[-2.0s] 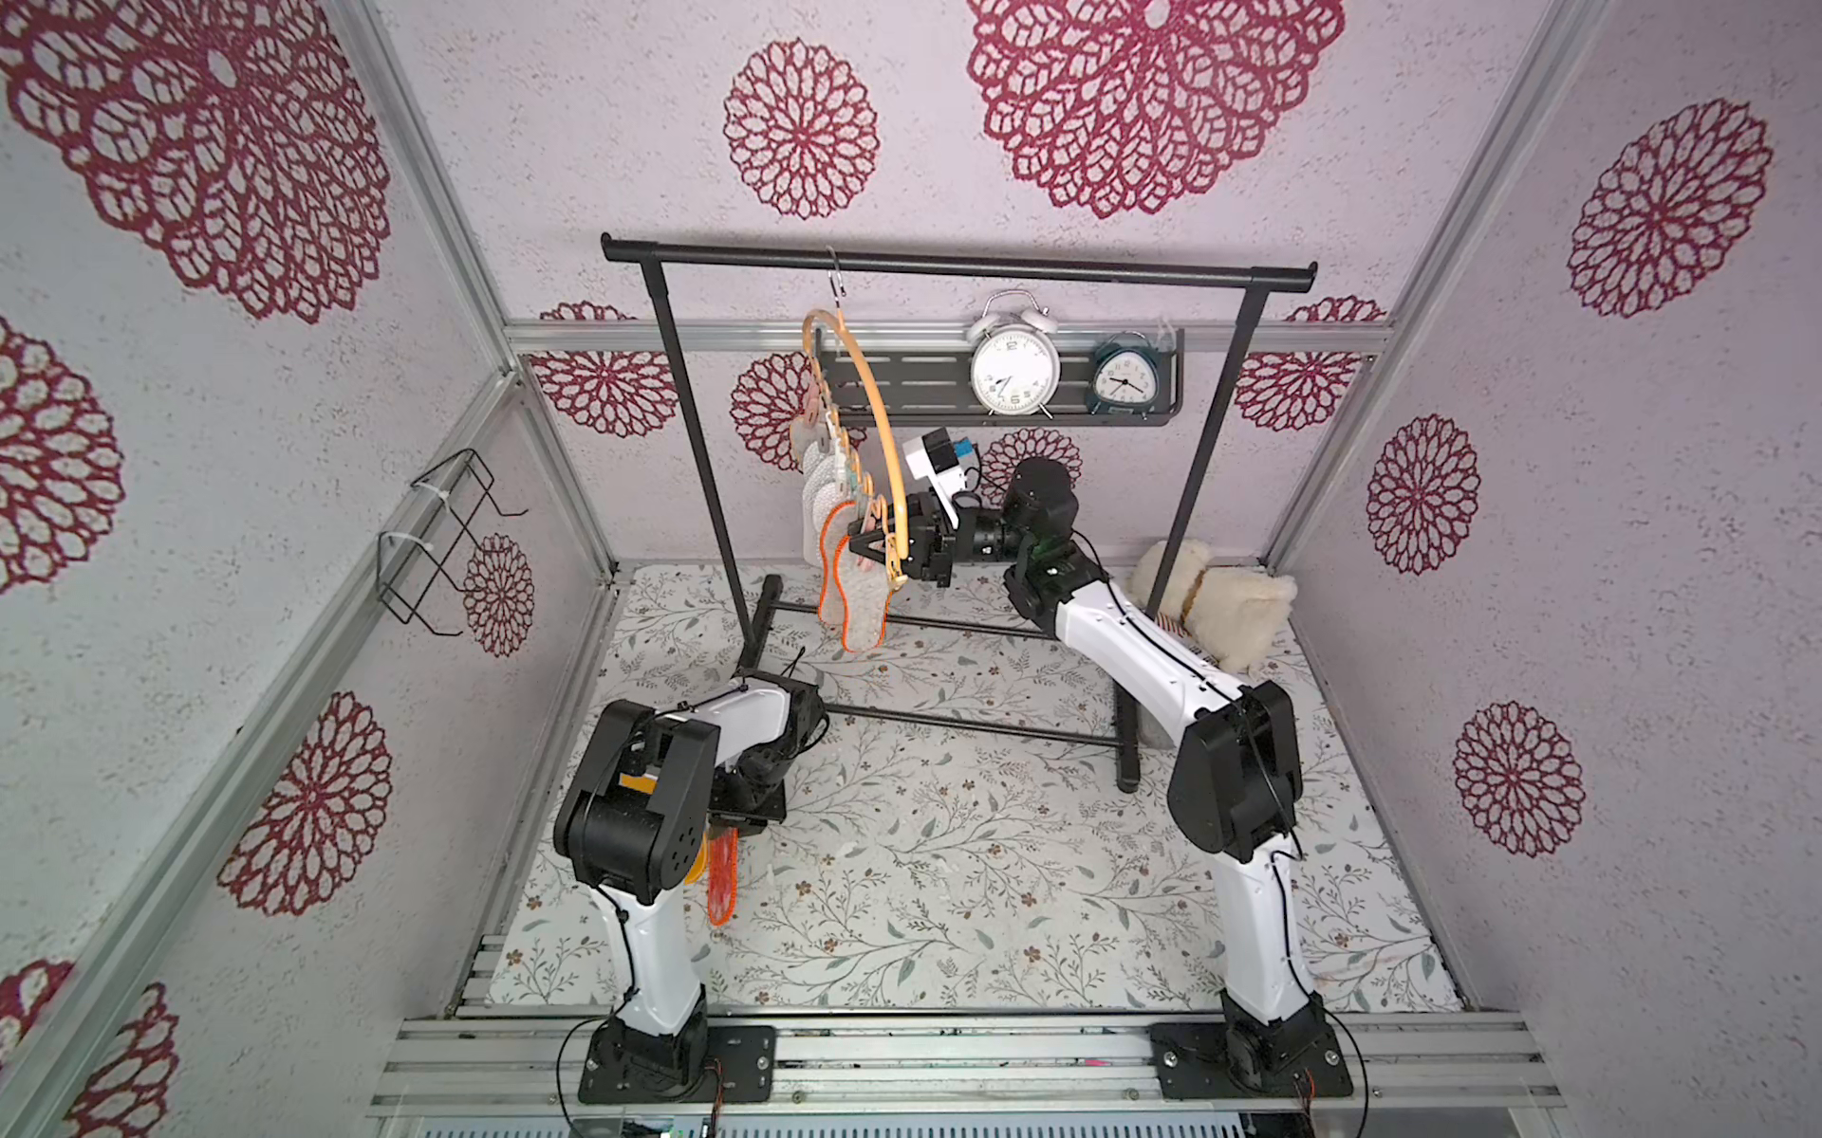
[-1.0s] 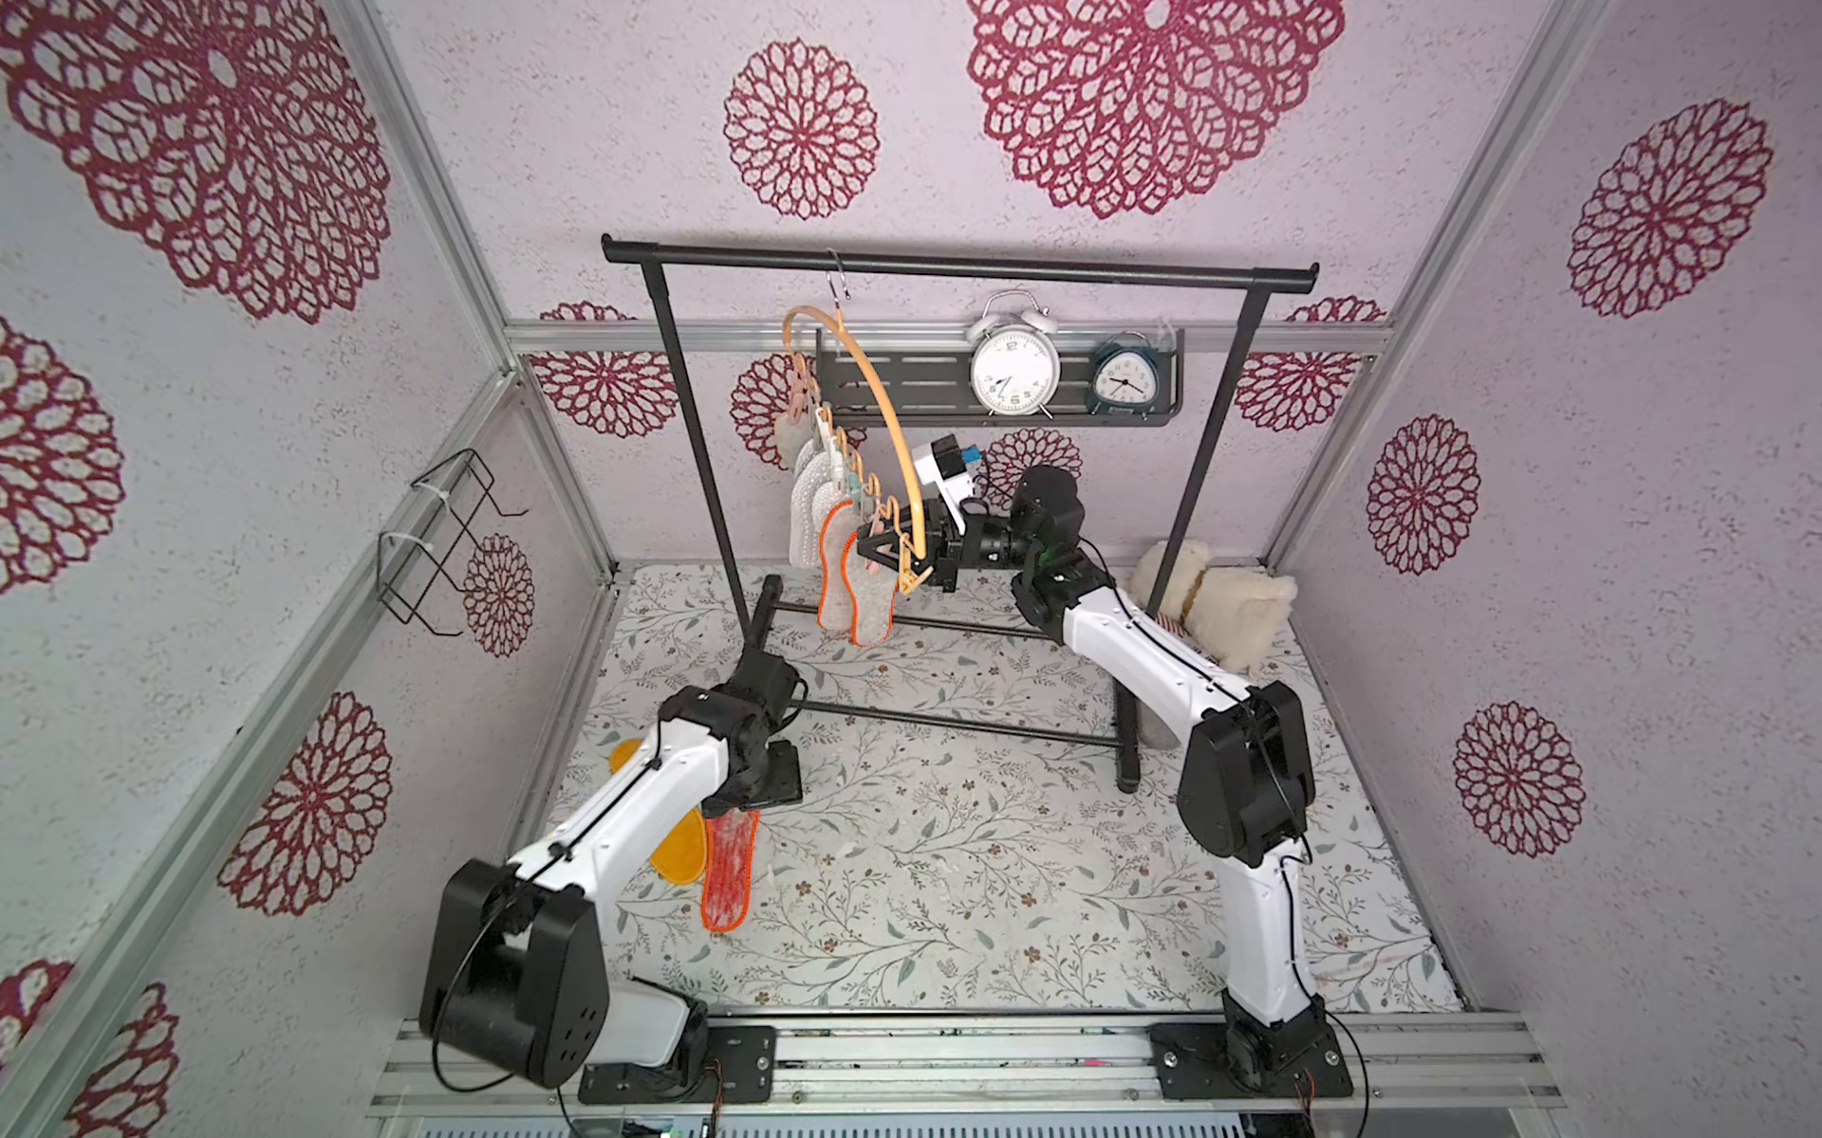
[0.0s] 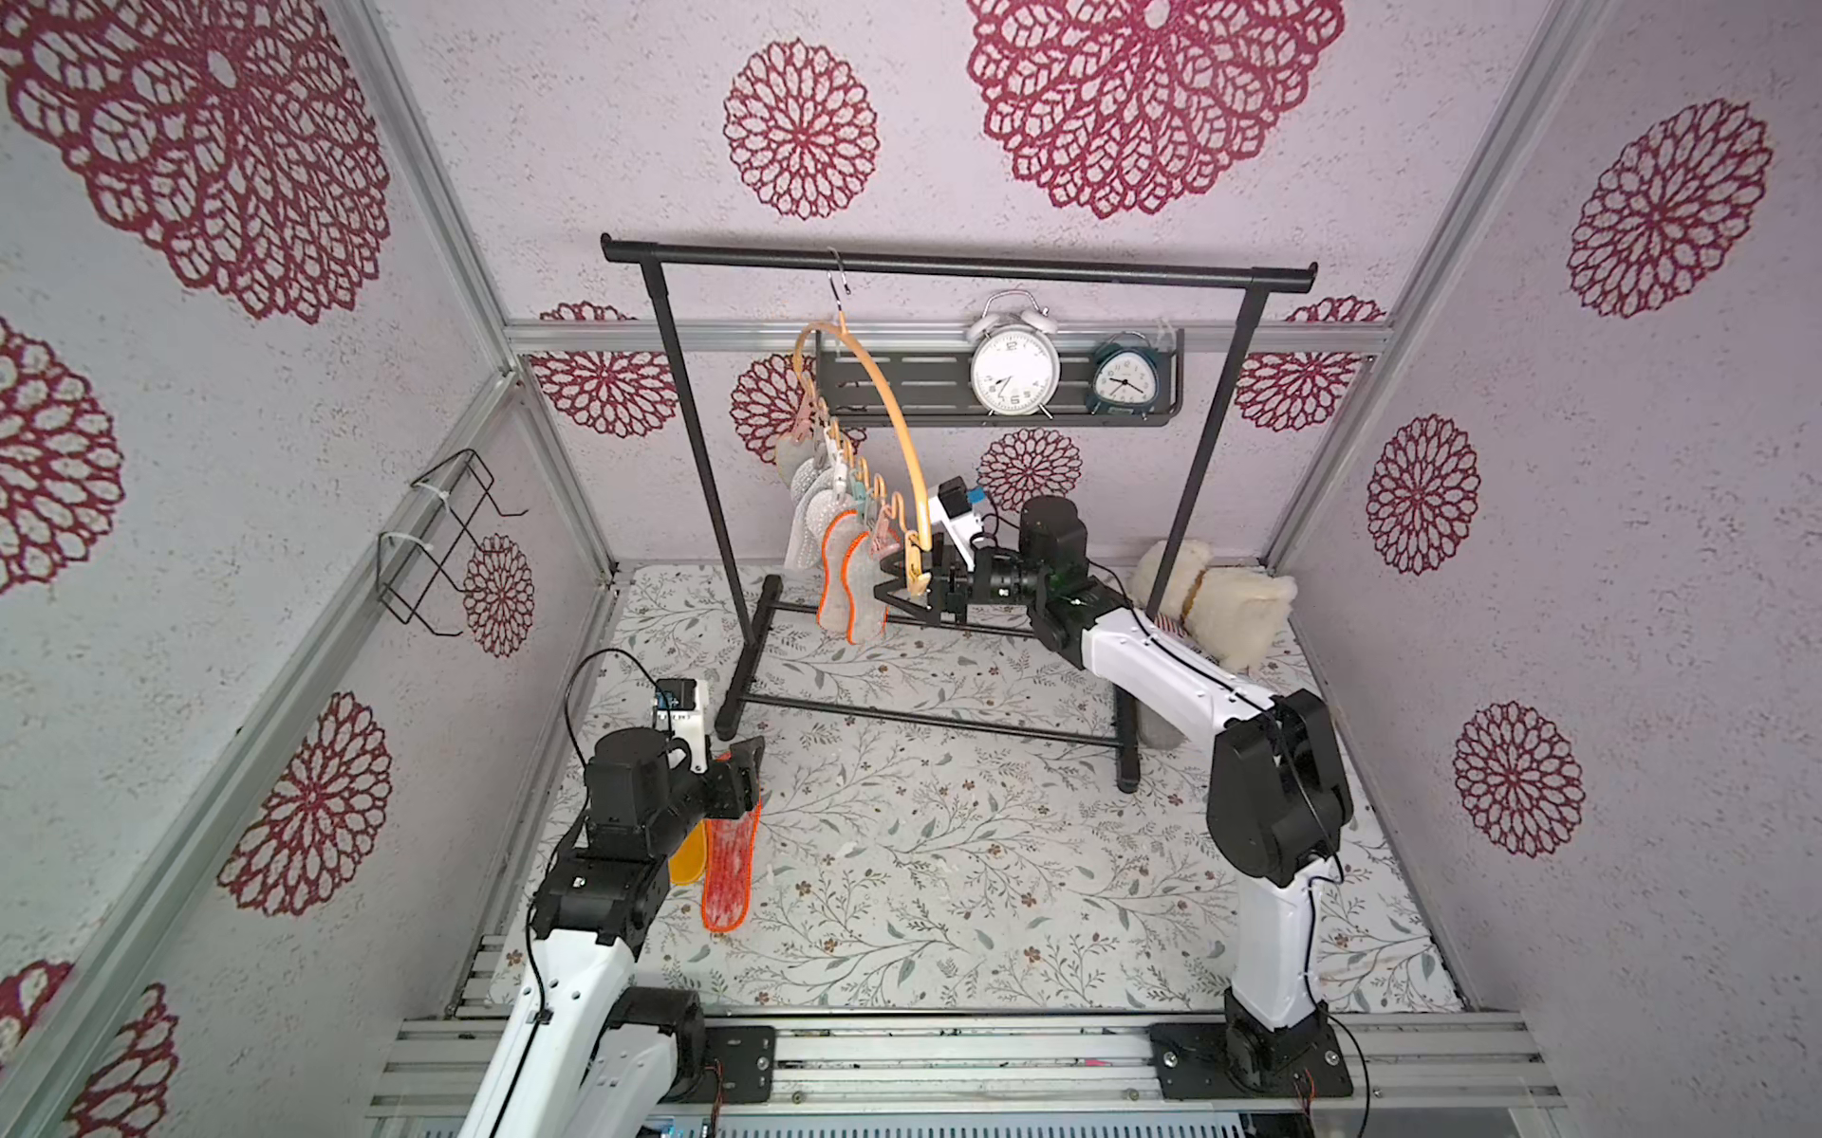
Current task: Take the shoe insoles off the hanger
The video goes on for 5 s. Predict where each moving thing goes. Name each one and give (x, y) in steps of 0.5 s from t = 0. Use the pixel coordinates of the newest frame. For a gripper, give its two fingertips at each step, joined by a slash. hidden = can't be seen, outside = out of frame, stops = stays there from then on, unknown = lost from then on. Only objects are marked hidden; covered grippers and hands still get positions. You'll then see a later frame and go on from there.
orange-edged grey and red insole: (863, 589) (877, 614) (854, 589) (894, 606) (863, 595) (883, 603) (897, 603) (905, 597) (895, 605) (888, 612) (884, 616)
robot's left gripper: (710, 740)/(763, 742) (717, 734)/(768, 738) (732, 733)/(780, 738) (767, 706)/(811, 717) (821, 586)/(852, 608) (846, 561)/(870, 587) (902, 581)/(913, 596) (904, 582)/(906, 584) (894, 592)/(895, 594) (889, 598)/(890, 600) (885, 605)/(887, 607)
robot's right gripper: (877, 588)/(883, 563) (1012, 751)/(1041, 717) (1129, 780)/(1195, 761) (1117, 805)/(1179, 786) (1107, 811)/(1169, 788) (1105, 814)/(1167, 790) (1104, 816)/(1165, 792) (1093, 802)/(1148, 774) (1008, 658)/(1048, 622) (925, 558)/(939, 522) (866, 549)/(873, 519)

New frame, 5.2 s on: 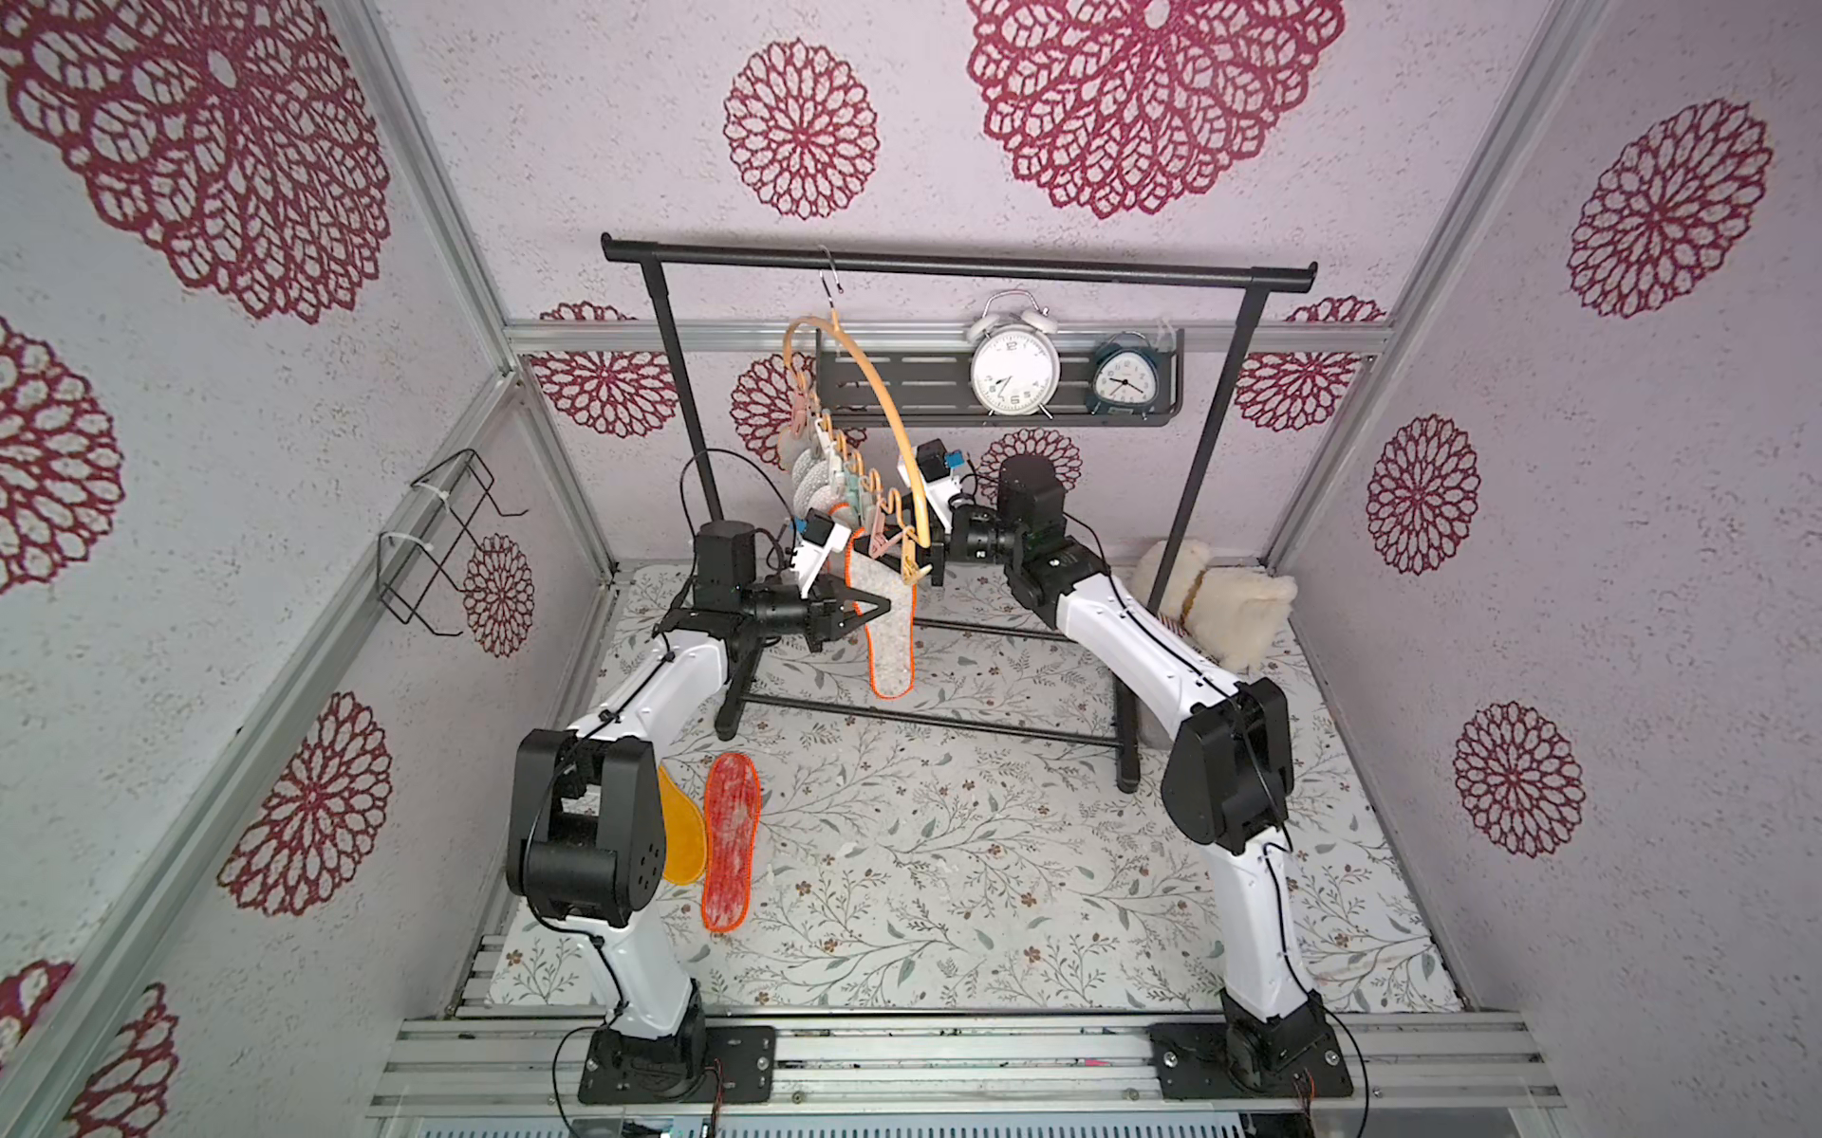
orange-edged grey and red insole: (883, 617) (877, 615) (871, 626) (862, 645) (837, 737) (796, 835) (793, 844) (792, 851) stops
robot's left gripper: (885, 602)/(886, 604) (881, 601)/(882, 603) (877, 602)/(878, 604) (870, 618)/(871, 620) (835, 730)/(838, 730) (785, 826)/(790, 826) (790, 821)/(794, 822) (789, 824)/(792, 825) (787, 840)/(801, 844) (783, 833)/(817, 844) (770, 825)/(811, 839)
robot's right gripper: (857, 542)/(862, 520) (850, 523)/(854, 498) stops

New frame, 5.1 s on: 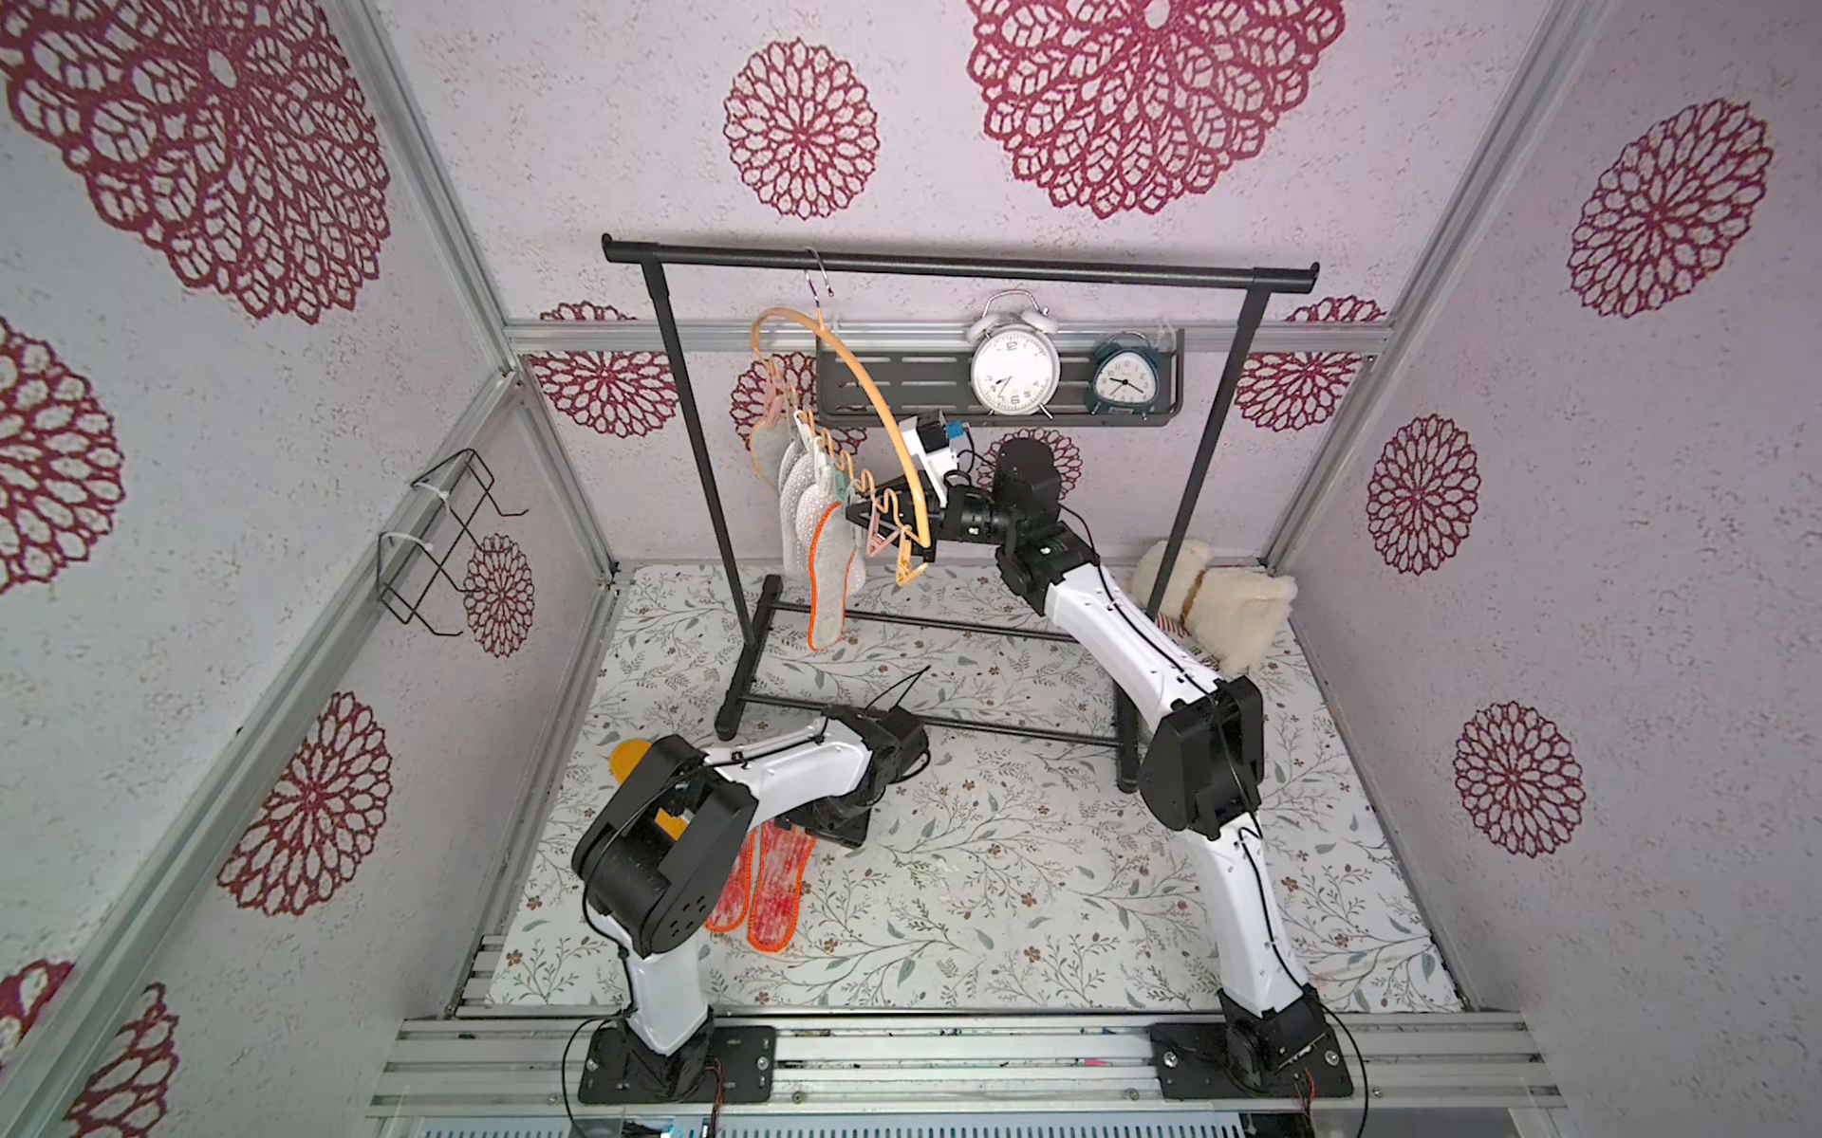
orange-edged grey and red insole: (831, 575) (848, 569) (848, 560) (845, 583) (846, 595) (852, 592) (852, 585) (837, 572) (864, 587) (877, 591) (863, 587)
robot's left gripper: (779, 821)/(824, 834) (789, 801)/(840, 796) (711, 768)/(754, 747) (717, 760)/(758, 739) (726, 754)/(766, 735) (738, 728)/(777, 715) (792, 576)/(822, 591) (808, 550)/(835, 572) (845, 553)/(865, 577) (879, 568)/(881, 571) (867, 566)/(869, 568)
robot's right gripper: (848, 512)/(850, 502) (849, 511)/(851, 501) (850, 520)/(856, 499) (933, 626)/(953, 602) (1084, 785)/(1132, 752) (1108, 805)/(1166, 781) (1091, 823)/(1145, 792) (1085, 828)/(1136, 794) (1082, 833)/(1132, 799) (1083, 833)/(1131, 799) (1063, 780)/(1104, 748)

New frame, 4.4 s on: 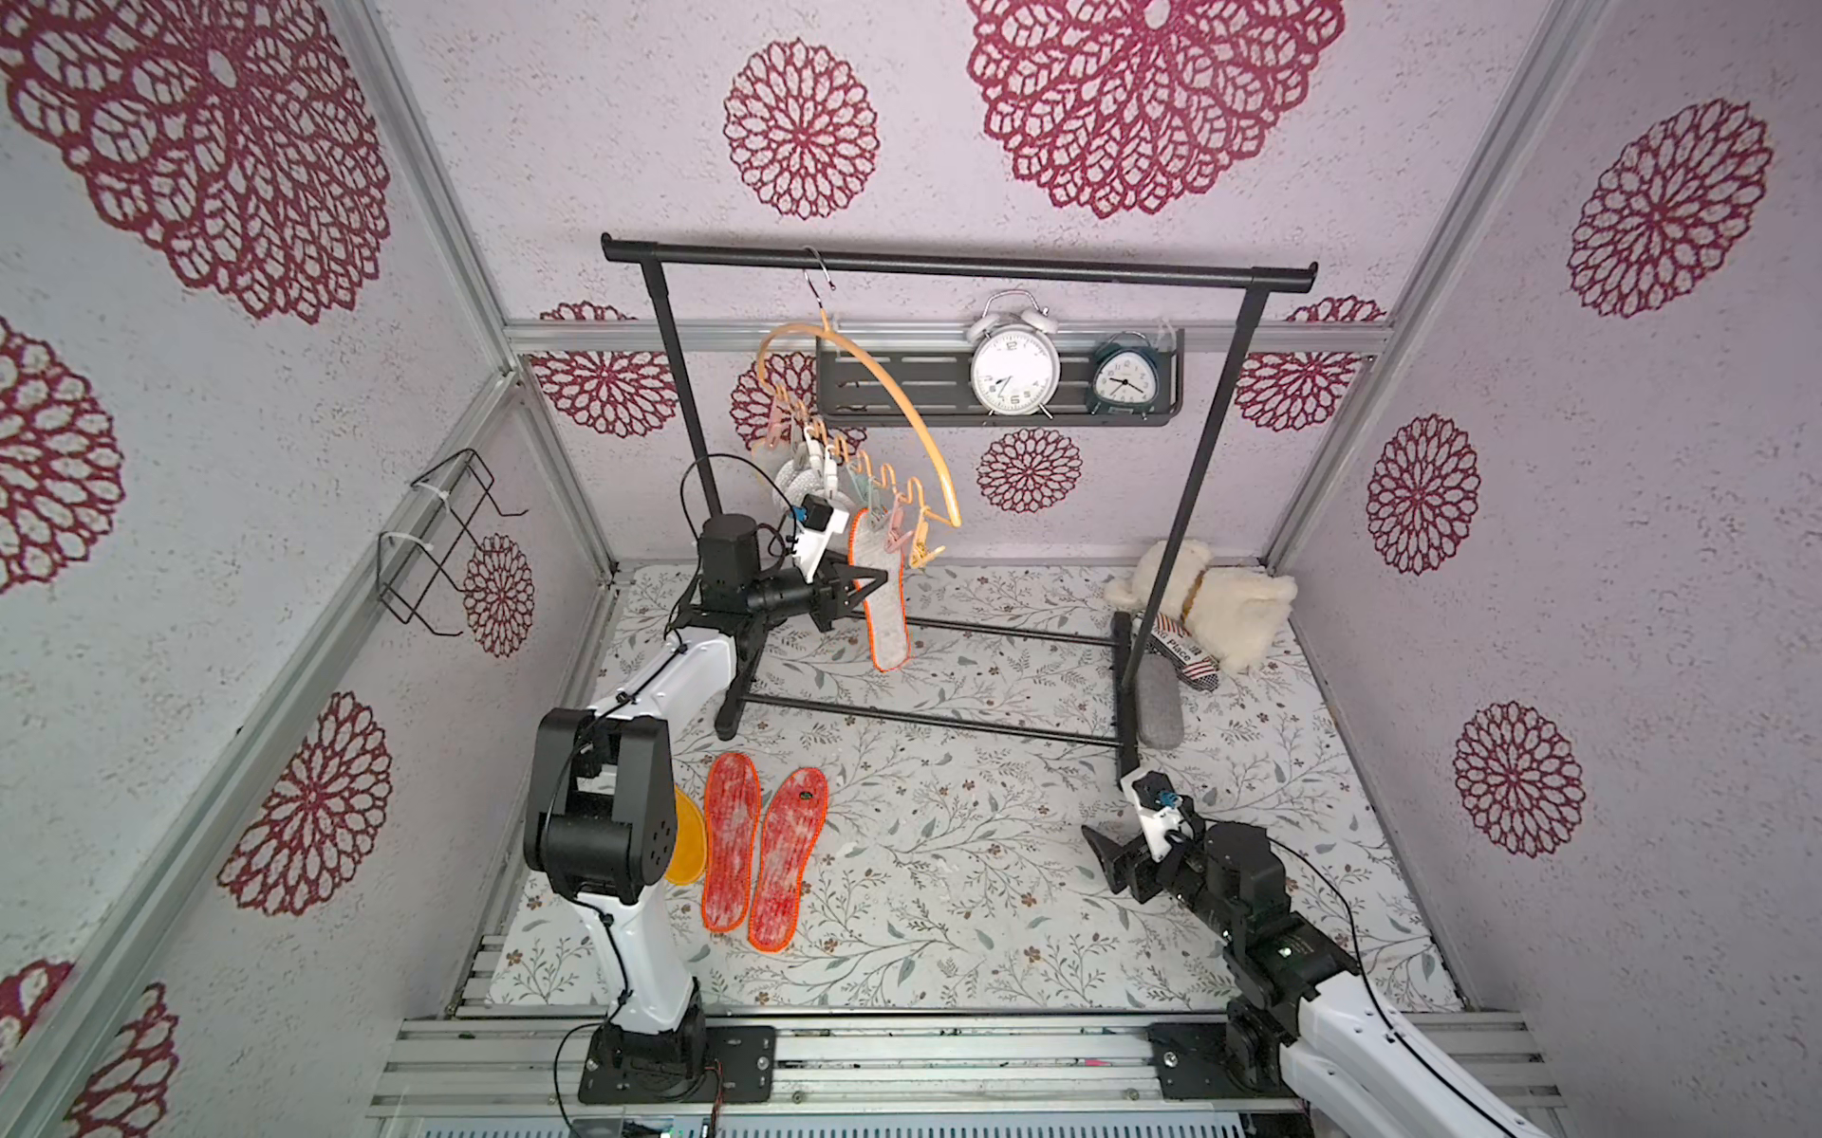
orange-edged grey and red insole: (880, 592) (865, 588) (856, 594) (853, 608) (851, 615) (850, 615) (848, 615) (838, 699) (847, 797) (843, 854) (833, 867)
robot's left gripper: (879, 569)/(885, 576) (871, 565)/(873, 567) (862, 578)/(864, 580) (857, 591)/(859, 593) (856, 595)/(858, 597) (852, 595)/(854, 597) (852, 598)/(853, 600) (841, 686)/(844, 687) (852, 789)/(857, 790) (859, 835)/(863, 836) (841, 818)/(845, 820)
robot's right gripper: (1083, 833)/(1132, 799) (1076, 806)/(1120, 774) (973, 632)/(998, 598) (891, 537)/(900, 509) (837, 540)/(839, 517) (832, 509)/(833, 491) (831, 500)/(832, 493) (834, 495)/(835, 488) stops

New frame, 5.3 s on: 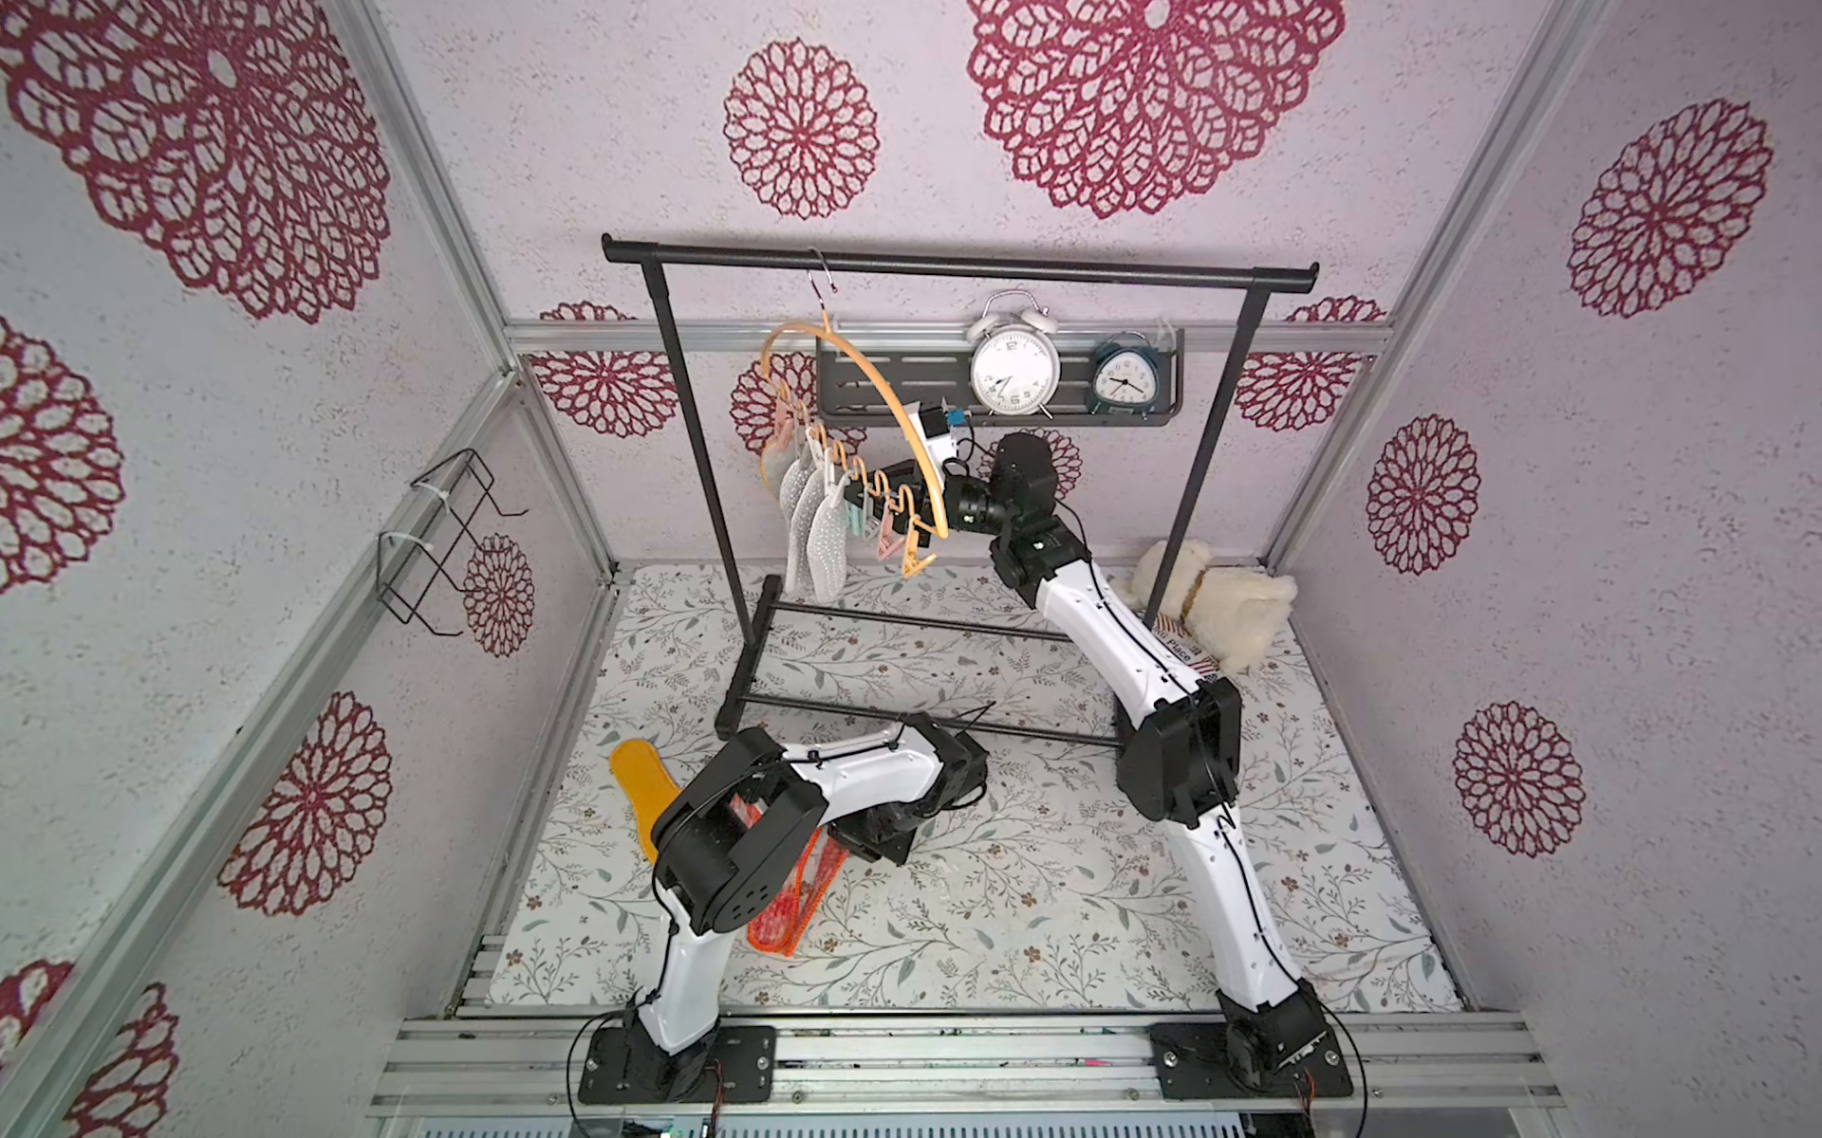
orange clip hanger: (857, 430) (860, 429) (862, 427) (863, 424) (845, 436) (820, 436) (803, 417) (794, 409) (792, 408) (800, 422) (805, 430)
robot's left gripper: (836, 844)/(842, 848) (832, 834)/(865, 852) (829, 846)/(878, 861) (739, 772)/(786, 760) (710, 749)/(749, 734) (716, 742)/(754, 727) (727, 747)/(763, 732) (735, 744)/(769, 731) (769, 666)/(804, 663) (787, 582)/(822, 587) (804, 570)/(832, 588)
robot's right gripper: (845, 491)/(847, 485) (849, 490)/(851, 484) (854, 488)/(856, 482) (857, 486)/(859, 480) (857, 512)/(867, 493) (939, 647)/(954, 628) (1070, 795)/(1105, 764) (1098, 805)/(1147, 779) (1093, 812)/(1140, 784) (1088, 818)/(1134, 786) (1082, 831)/(1126, 798)

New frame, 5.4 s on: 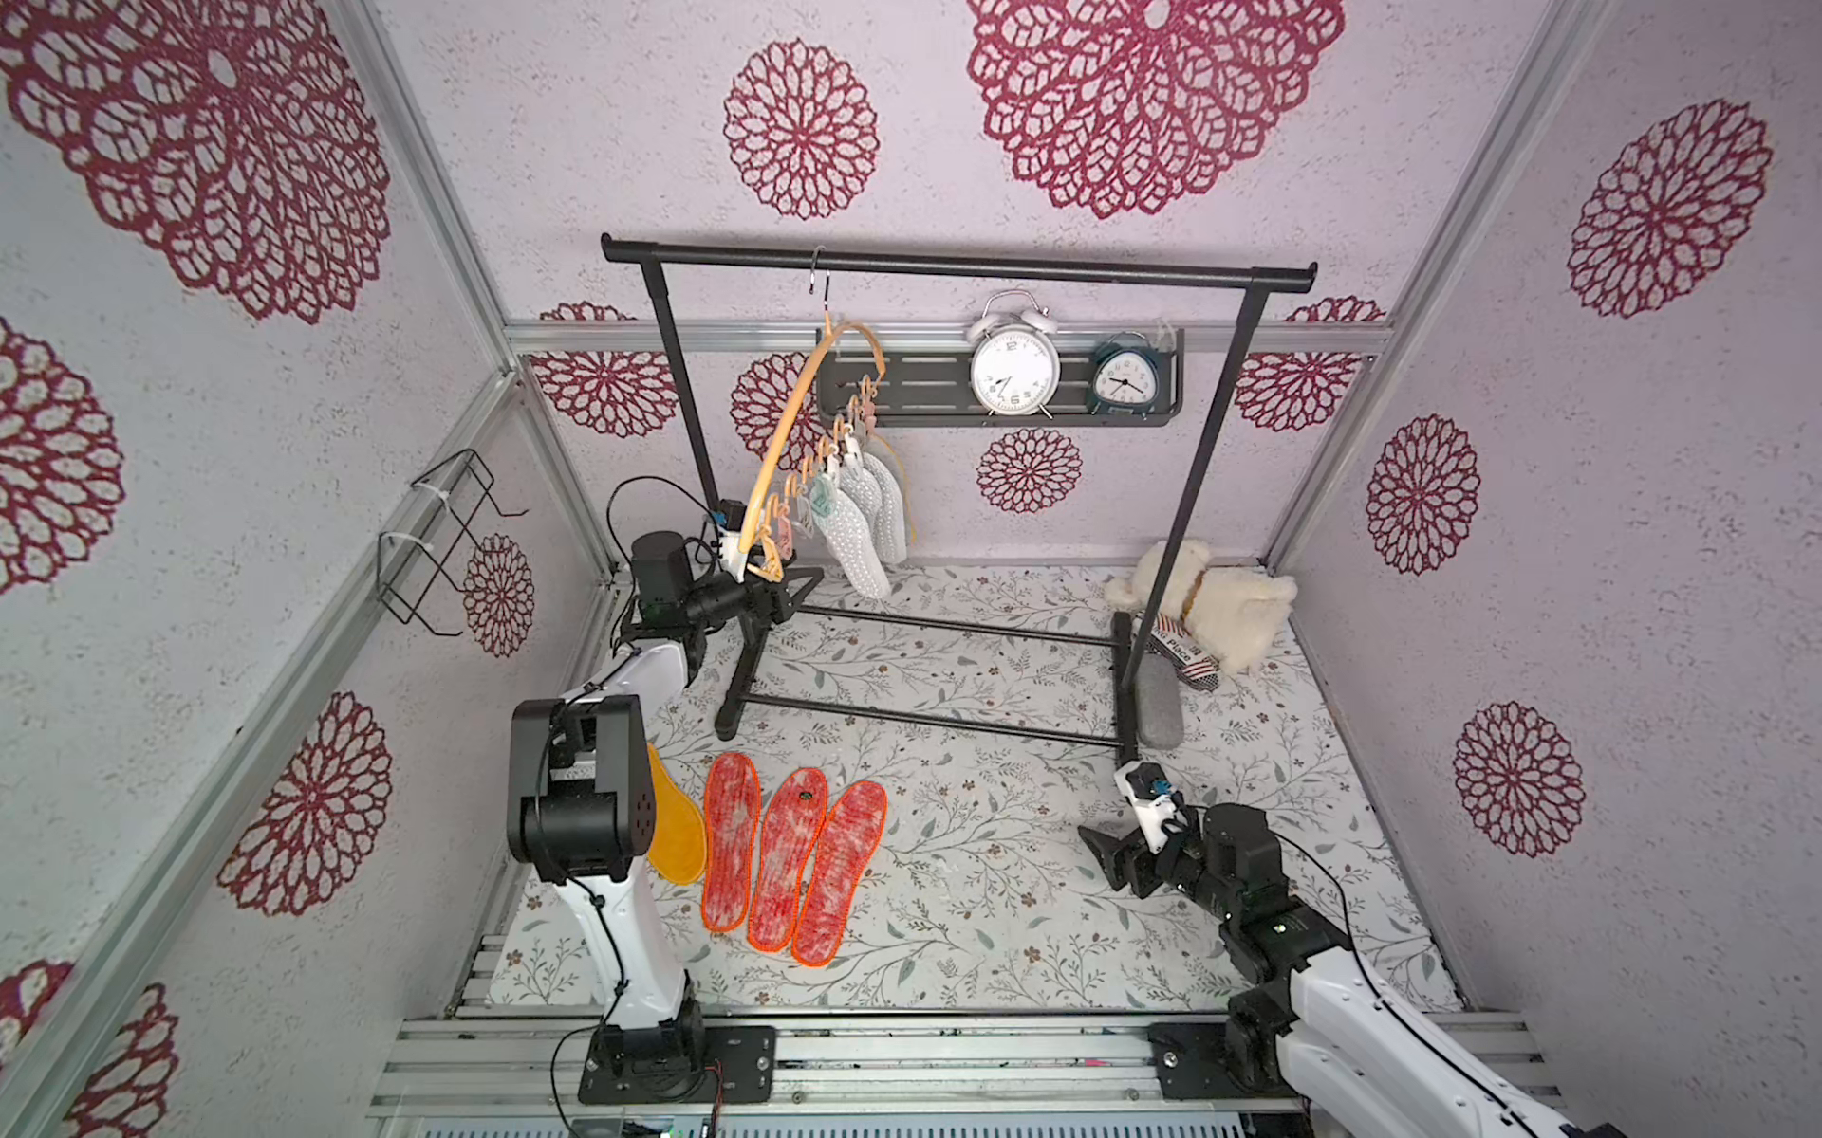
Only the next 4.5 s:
orange clip hanger: (808, 435) (824, 435) (839, 435) (851, 436) (851, 438) (849, 440) (848, 441) (851, 440) (862, 437) (874, 433)
white textured insole: (851, 541) (860, 549) (870, 557) (877, 564) (877, 570) (877, 581) (878, 589) (879, 597) stops
robot's left gripper: (796, 554)/(822, 573) (836, 551)/(855, 571) (863, 544)/(878, 562) (870, 556)/(872, 558) (870, 564)/(872, 566) (874, 575)/(875, 577) (875, 574)/(876, 576) (876, 585)/(877, 587) stops
robot's right gripper: (1080, 832)/(1123, 799) (1078, 832)/(1120, 798) (1076, 831)/(1119, 796) (1076, 831)/(1118, 796) (1033, 676)/(1066, 652) (920, 534)/(941, 507) (839, 519)/(854, 489) (833, 520)/(846, 495) (832, 535)/(843, 510) (853, 575)/(862, 549)

